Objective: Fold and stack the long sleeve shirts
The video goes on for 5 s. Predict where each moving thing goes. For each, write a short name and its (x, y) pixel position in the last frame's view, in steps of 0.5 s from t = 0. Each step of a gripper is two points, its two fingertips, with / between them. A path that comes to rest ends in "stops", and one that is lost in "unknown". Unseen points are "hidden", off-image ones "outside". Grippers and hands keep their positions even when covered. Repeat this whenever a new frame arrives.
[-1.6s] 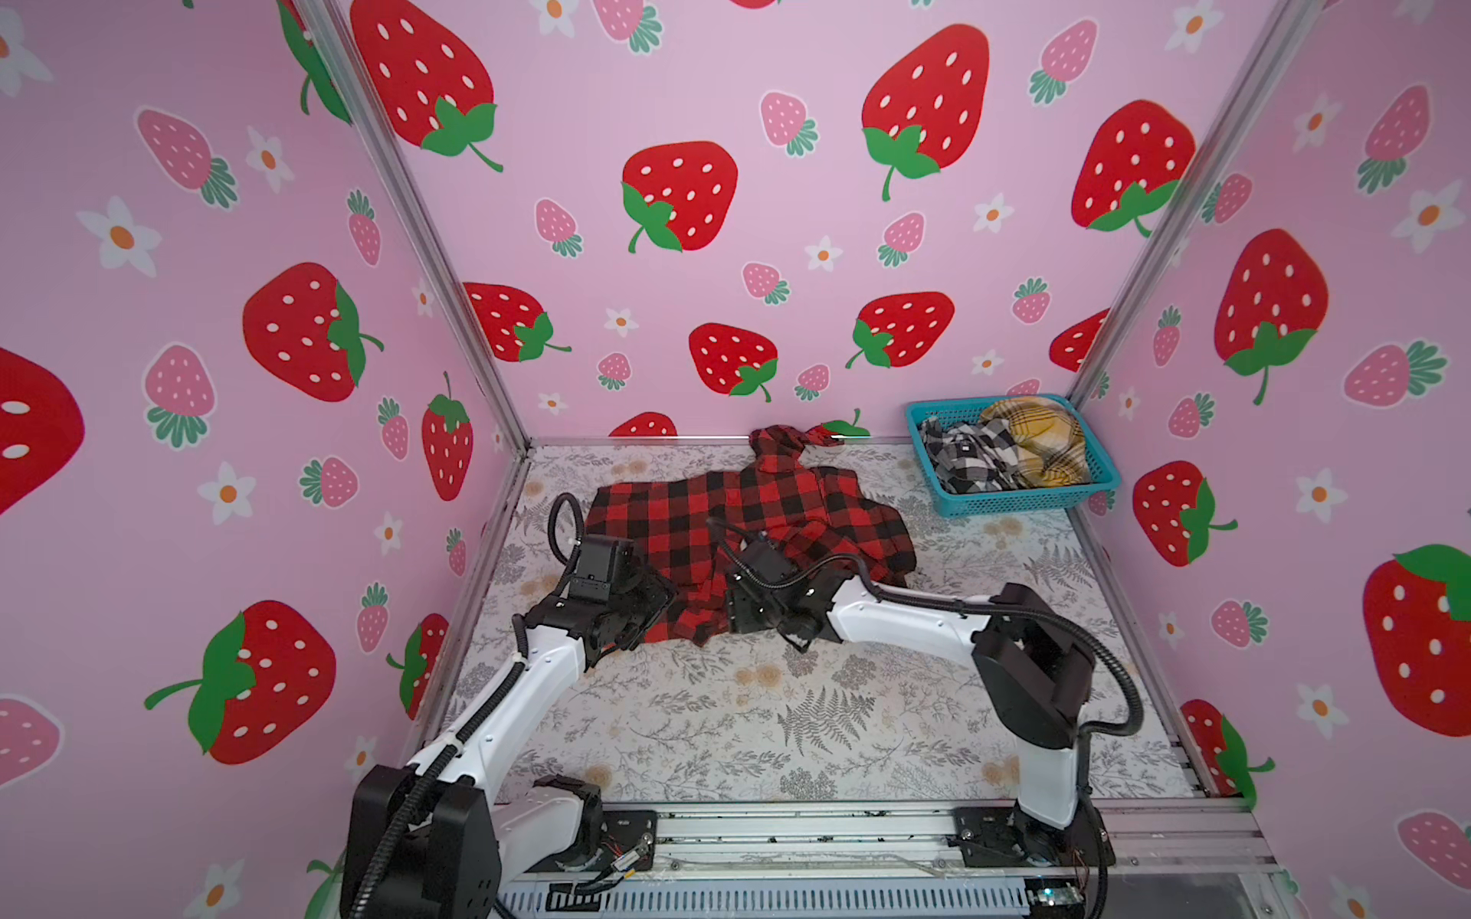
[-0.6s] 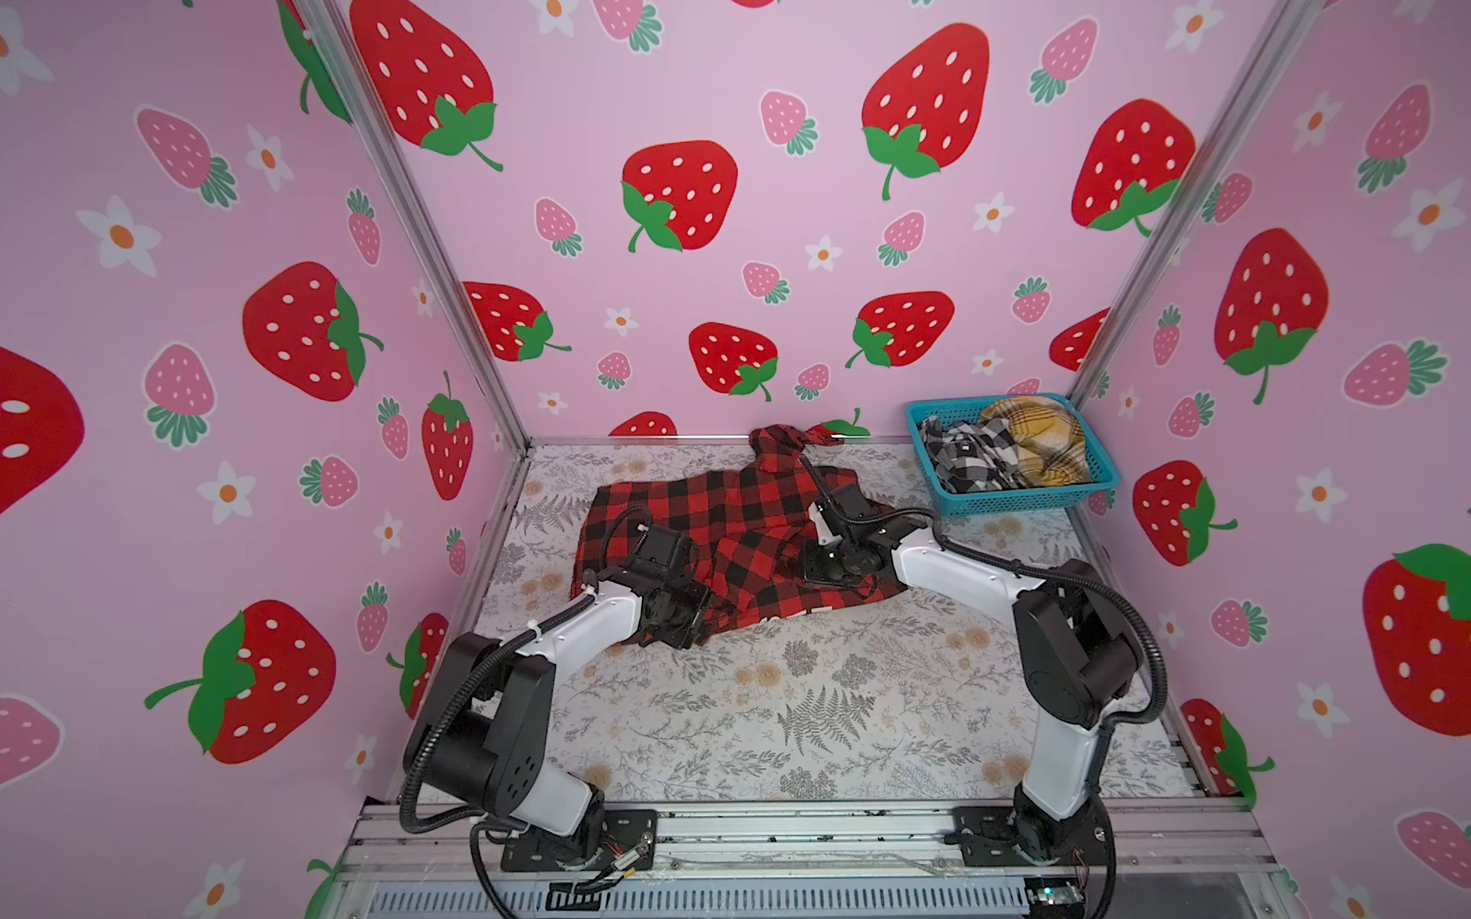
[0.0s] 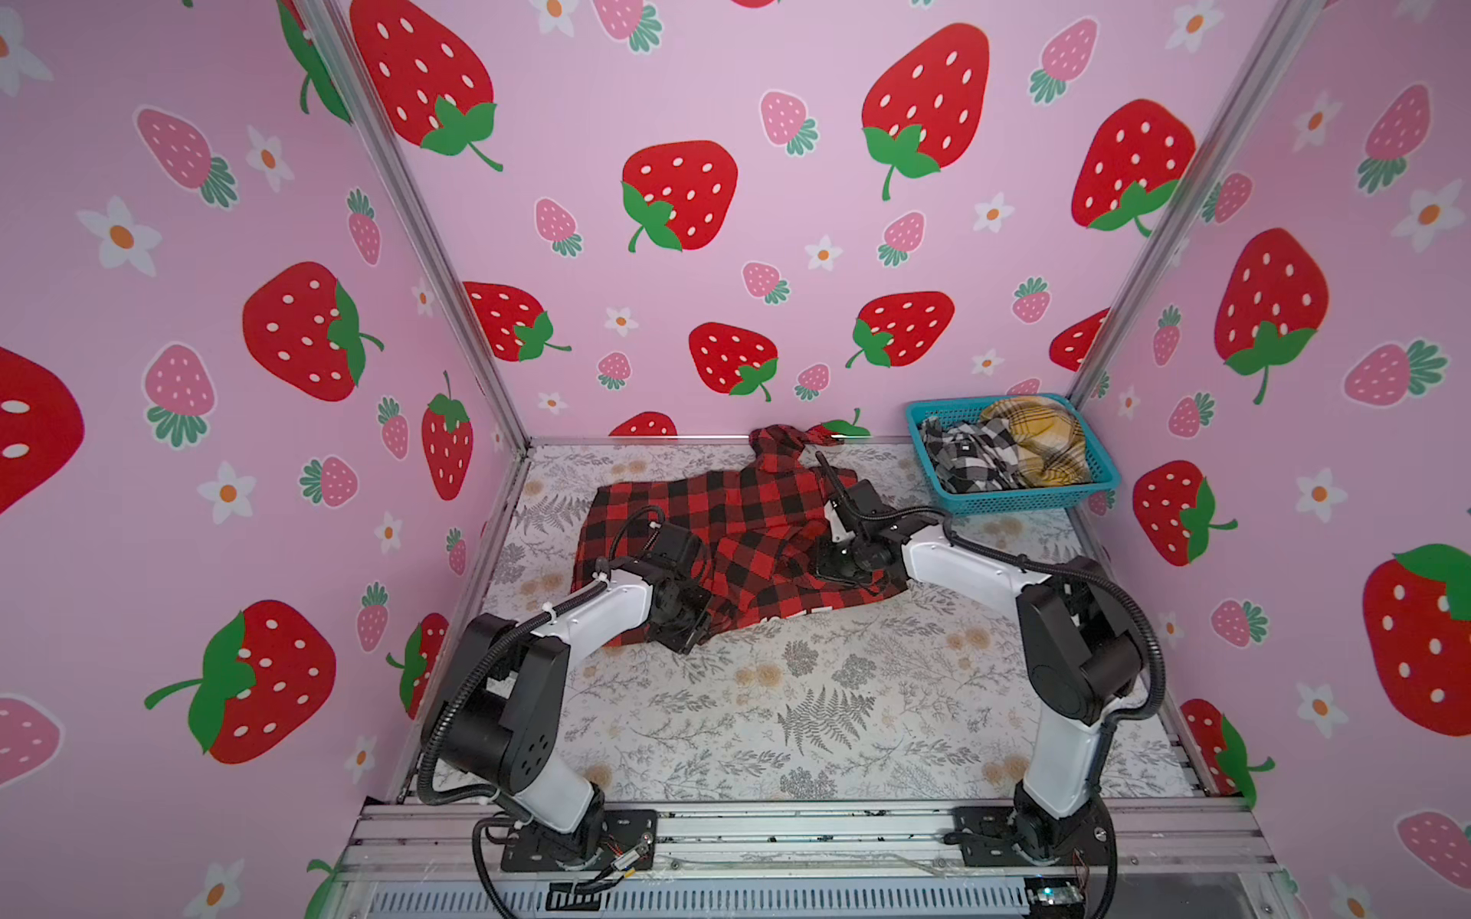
robot's left gripper: (704, 629)/(704, 629) (672, 540)/(672, 540) (644, 562)/(644, 562) (638, 556)/(638, 556) (618, 559)/(618, 559) (614, 567)/(614, 567) (602, 611)/(602, 611) (590, 582)/(590, 582) (585, 612)/(585, 612) (564, 603)/(592, 587) (613, 615)/(629, 603)
robot's right gripper: (809, 567)/(817, 570) (809, 534)/(837, 556) (818, 541)/(837, 569) (829, 553)/(840, 570) (837, 556)/(842, 565) (840, 560)/(841, 560) (837, 580)/(837, 581) (832, 575)/(832, 576) (819, 574)/(831, 590) (843, 550)/(855, 559) (856, 576)/(863, 579)

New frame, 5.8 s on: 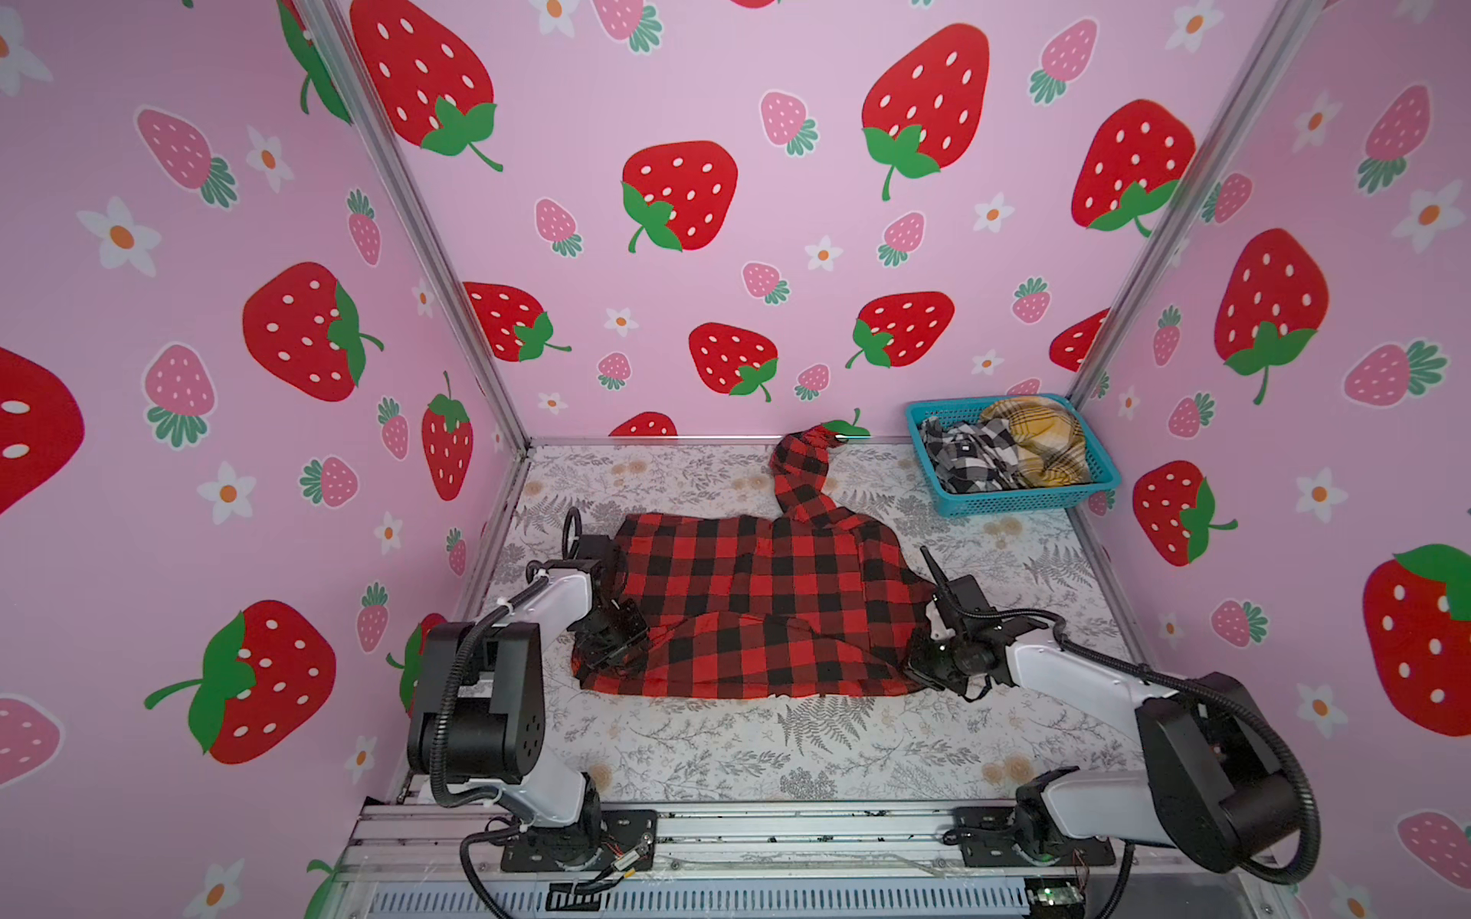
robot's left gripper: (624, 662)/(642, 649) (622, 506)/(645, 492) (624, 508)/(643, 495) (633, 521)/(646, 511) (640, 517)/(640, 516) (642, 502)/(643, 502) (644, 515)/(644, 515) (644, 518)/(644, 518) (641, 522)/(641, 522) (630, 521)/(631, 520) (630, 532)/(631, 532)
robot's right gripper: (901, 668)/(906, 672) (863, 539)/(884, 548) (859, 541)/(880, 549) (862, 544)/(880, 551) (864, 531)/(883, 539) (853, 495)/(877, 499) (838, 506)/(860, 507) (833, 509)/(855, 509) (844, 509)/(844, 509) (849, 480)/(849, 480) (851, 521)/(851, 521)

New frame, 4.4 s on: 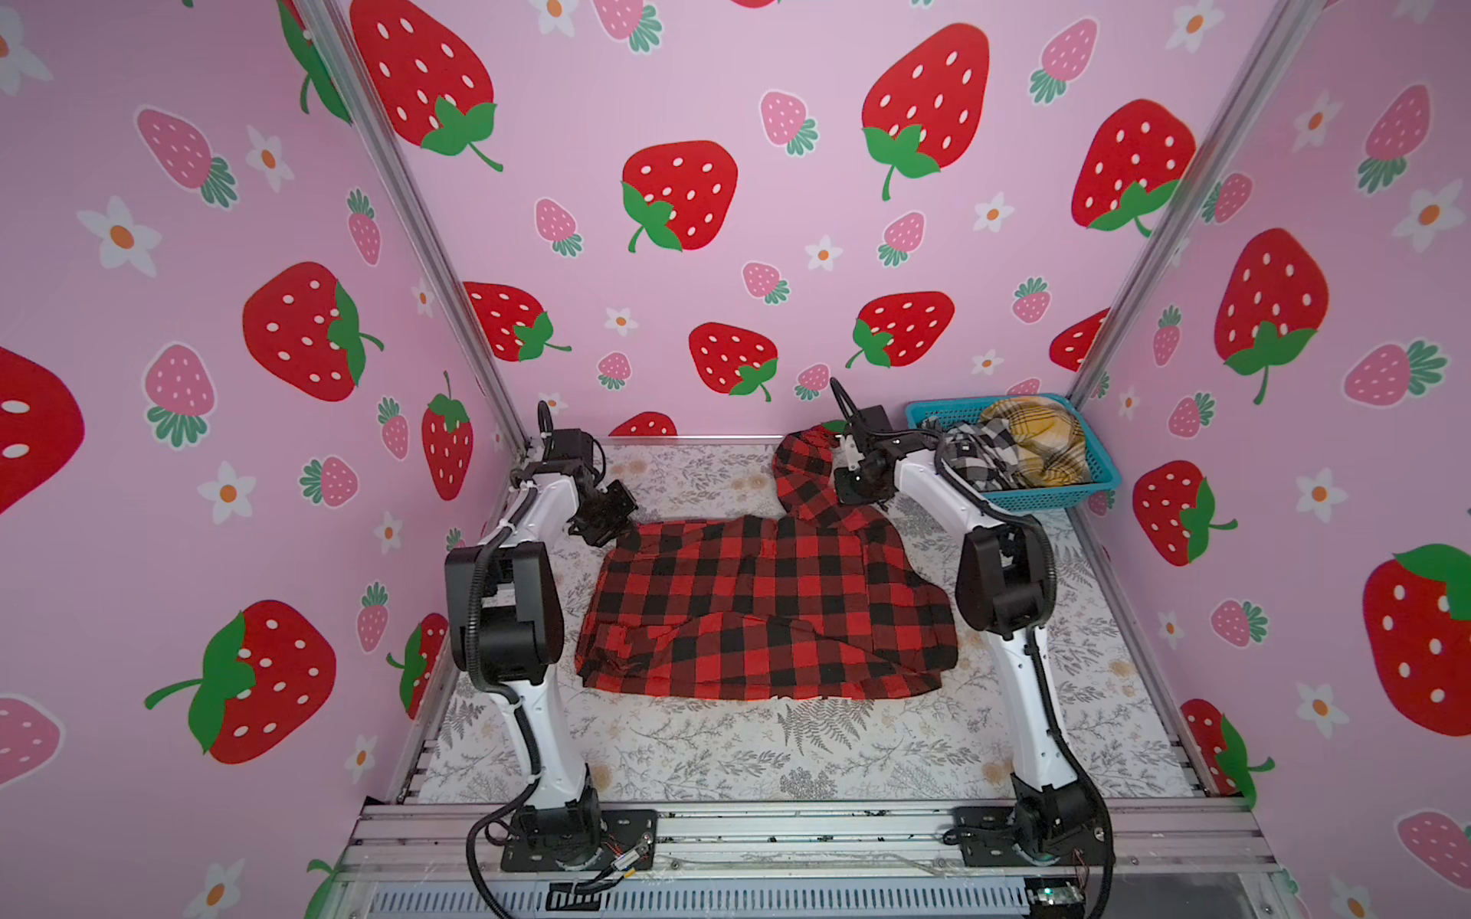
robot's left gripper: (633, 525)/(633, 525) (632, 532)/(632, 532) (611, 521)/(611, 521) (619, 593)/(619, 592) (616, 593)/(616, 593) (609, 615)/(618, 604) (615, 557)/(628, 545) (630, 596)/(634, 591) (629, 608)/(632, 605) stops
robot's right gripper: (848, 493)/(848, 493) (850, 508)/(850, 508) (865, 527)/(865, 527) (868, 602)/(868, 602) (866, 596)/(866, 596) (861, 595)/(872, 598) (845, 483)/(875, 491) (841, 487)/(864, 492) (853, 495)/(854, 495) (845, 465)/(845, 465) (782, 512)/(782, 512)

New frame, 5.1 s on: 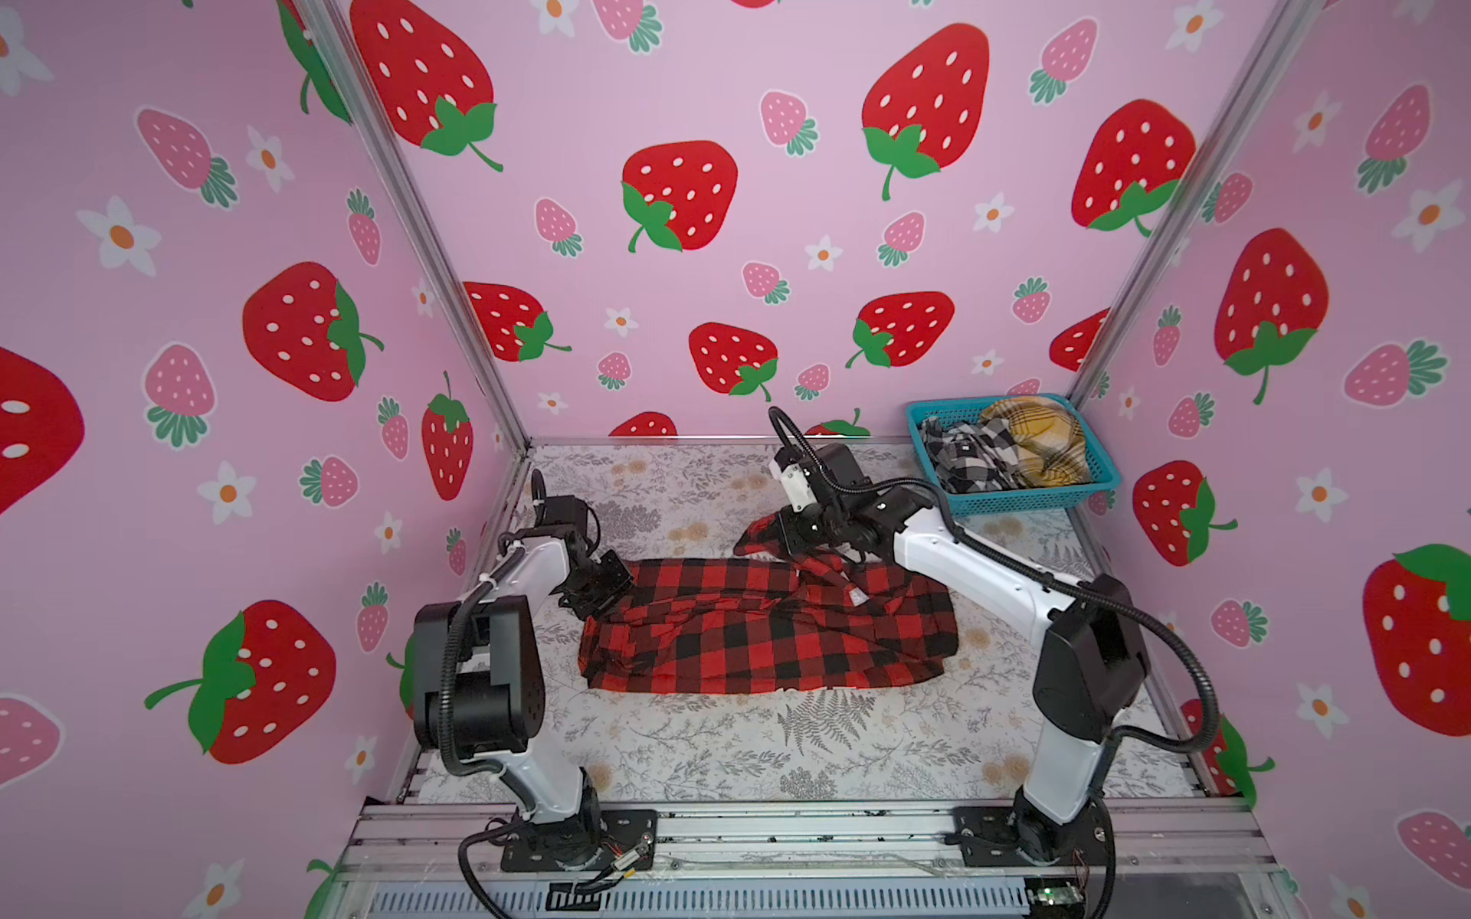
robot's left gripper: (620, 607)/(636, 593) (694, 569)/(716, 549) (739, 582)/(759, 565) (770, 585)/(789, 571) (780, 583)/(799, 576) (793, 591)/(793, 591) (773, 553)/(773, 553) (710, 532)/(711, 532) (642, 554)/(643, 553) (629, 575)/(629, 575) (625, 585)/(625, 584)
robot's right gripper: (774, 526)/(774, 526) (782, 586)/(782, 586) (801, 636)/(801, 636) (803, 640)/(803, 640) (806, 637)/(806, 637) (809, 634)/(809, 634) (847, 568)/(877, 572) (884, 563)/(913, 572) (878, 578)/(909, 591) stops

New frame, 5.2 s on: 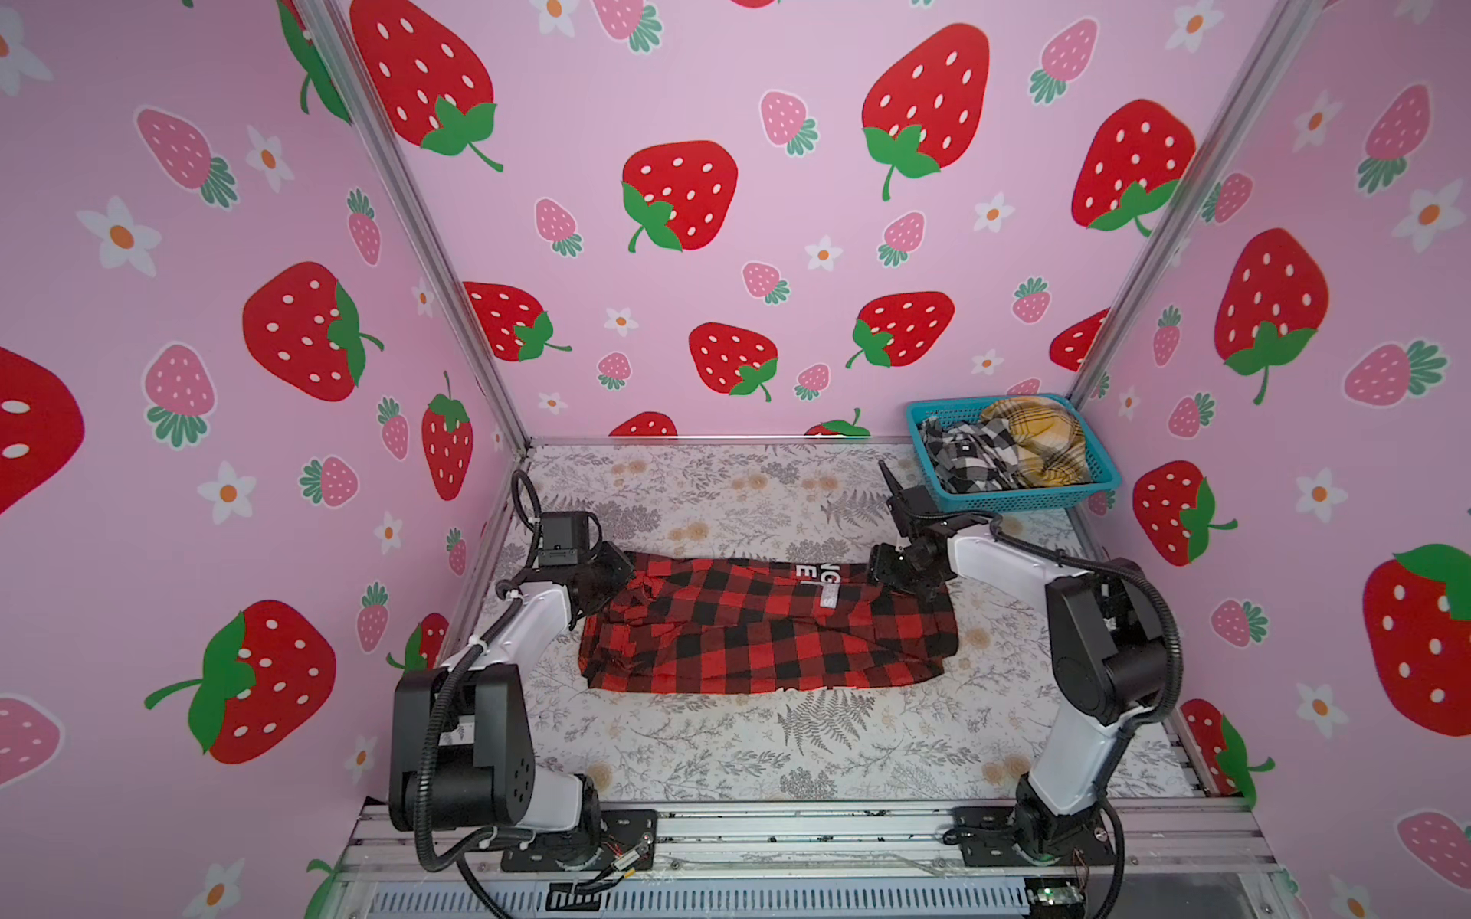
red and black plaid shirt: (768, 623) (768, 625) (768, 627) (768, 627) (768, 627) (766, 626) (759, 621) (753, 615) (751, 608) (773, 594) (788, 587)
robot's left gripper: (621, 572)/(621, 572) (619, 594)/(619, 594) (598, 600)/(619, 576) (630, 578)/(653, 561) (677, 560)/(677, 560) (670, 585)/(670, 585) (658, 590)/(658, 590) (665, 579)/(665, 579) (662, 596)/(662, 596) (726, 640)/(734, 635) (721, 611)/(731, 606)
robot's right gripper: (869, 576)/(902, 589) (868, 579)/(900, 592) (871, 568)/(908, 580) (884, 565)/(929, 576) (824, 559)/(830, 560) (820, 605)/(822, 605) (813, 585)/(834, 587) (820, 674)/(838, 675) (810, 596)/(823, 600) (814, 529)/(833, 532) (816, 612)/(829, 613)

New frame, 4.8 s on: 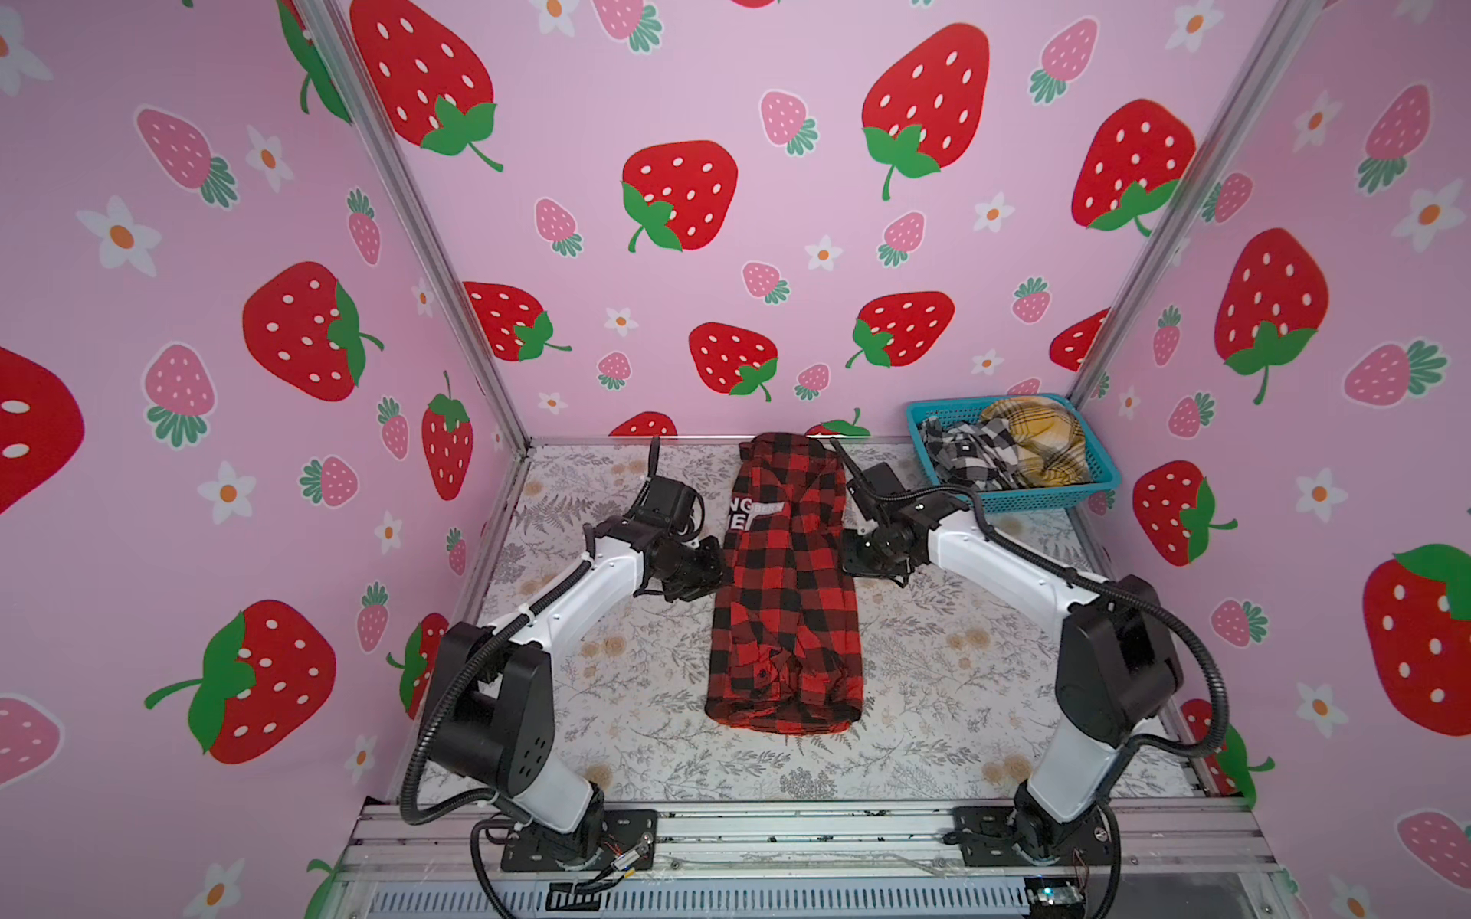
red and black plaid shirt: (786, 586) (790, 589) (793, 590) (793, 590) (793, 590) (793, 590) (792, 594) (790, 599) (788, 604) (784, 625) (781, 625)
robot's left gripper: (719, 585)/(731, 579) (751, 654)/(759, 650) (751, 663)/(769, 657) (700, 717)/(723, 699) (716, 719)/(736, 702) (734, 720)/(748, 707) (746, 713)/(752, 707) (752, 711)/(752, 711) (743, 728)/(743, 728) (743, 751)/(743, 751) (743, 744)/(743, 744)
robot's right gripper: (837, 567)/(856, 570) (811, 638)/(819, 639) (831, 630)/(854, 633) (855, 696)/(887, 705) (849, 695)/(874, 704) (860, 698)/(875, 704) (859, 698)/(864, 701) (859, 697)/(860, 698) (855, 705)/(856, 706) (861, 737)/(862, 737) (850, 709)/(851, 709)

